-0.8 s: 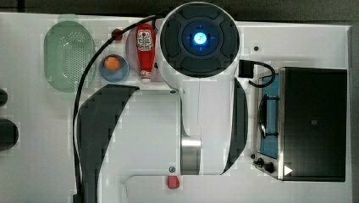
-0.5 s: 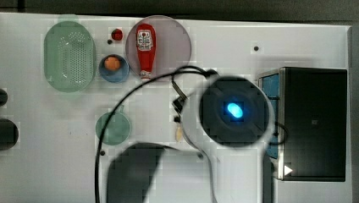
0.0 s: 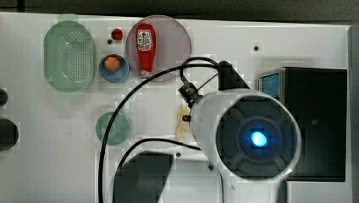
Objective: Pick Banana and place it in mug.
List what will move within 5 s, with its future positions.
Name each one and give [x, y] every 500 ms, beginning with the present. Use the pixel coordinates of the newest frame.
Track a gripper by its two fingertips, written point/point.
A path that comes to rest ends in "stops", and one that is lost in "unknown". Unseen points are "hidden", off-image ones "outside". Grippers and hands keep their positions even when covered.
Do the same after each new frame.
peeled yellow banana: [184, 122] hidden hidden hidden hidden hidden hidden hidden hidden [108, 122] [119, 124]
gripper: [216, 129]/[192, 99] [209, 117]/[185, 100] [204, 126]/[179, 120] [200, 122]/[177, 119] [193, 128]/[178, 127] [192, 117]/[181, 116] [199, 107]/[184, 106] [169, 103]/[152, 100] [101, 125]/[86, 121] [102, 127]/[90, 122] [118, 134]/[102, 127]

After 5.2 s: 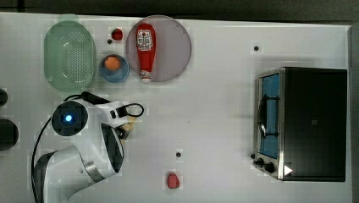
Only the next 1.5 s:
peeled yellow banana: [123, 126] hidden [116, 128] [116, 128]
gripper: [119, 132]/[96, 122] [123, 125]/[99, 113] [161, 100]/[129, 72] [236, 132]/[211, 95]

